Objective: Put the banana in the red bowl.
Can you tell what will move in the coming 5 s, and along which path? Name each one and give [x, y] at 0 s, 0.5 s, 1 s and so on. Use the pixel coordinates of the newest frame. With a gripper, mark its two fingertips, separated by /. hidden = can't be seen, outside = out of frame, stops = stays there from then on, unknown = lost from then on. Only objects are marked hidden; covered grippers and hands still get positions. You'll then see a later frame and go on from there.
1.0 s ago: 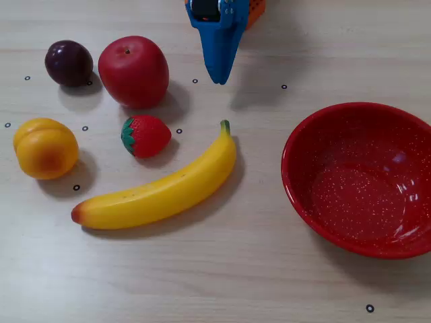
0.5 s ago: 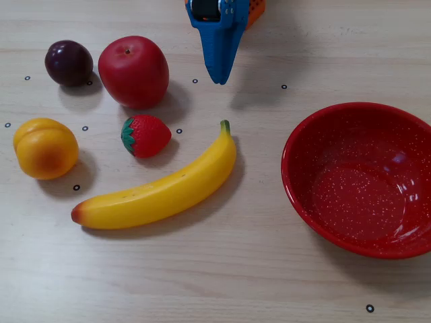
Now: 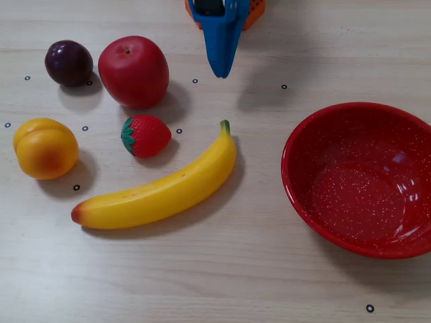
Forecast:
yellow banana: [166, 192] [166, 192] [166, 192] [166, 192] [166, 192] [166, 192] [164, 191] [201, 184] [264, 172] [326, 161] [354, 167]
blue robot gripper: [225, 77]/[219, 76] [218, 66]/[213, 66] [195, 75]/[192, 83] [175, 109]/[180, 134] [167, 159]/[185, 199] [169, 175]/[193, 222] [168, 179]/[185, 219] [205, 171]/[225, 209] [266, 156]/[297, 196] [328, 140]/[370, 182] [354, 145]/[400, 186]

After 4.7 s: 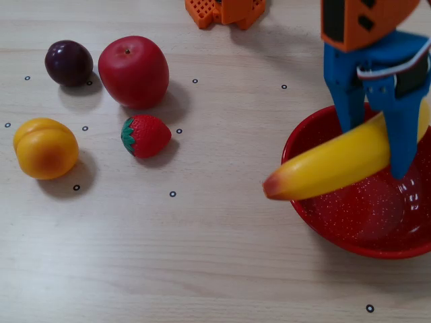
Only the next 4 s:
yellow banana: [352, 156] [356, 175] [355, 181] [358, 184] [365, 183] [367, 185] [369, 184] [372, 183] [374, 184]
blue robot gripper: [352, 133]/[399, 177] [355, 153]/[401, 192] [355, 158]/[399, 196] [362, 155]/[400, 180] [307, 90]/[322, 97] [244, 54]/[243, 55] [229, 76]/[226, 75] [229, 87]/[225, 86] [229, 87]/[225, 86]

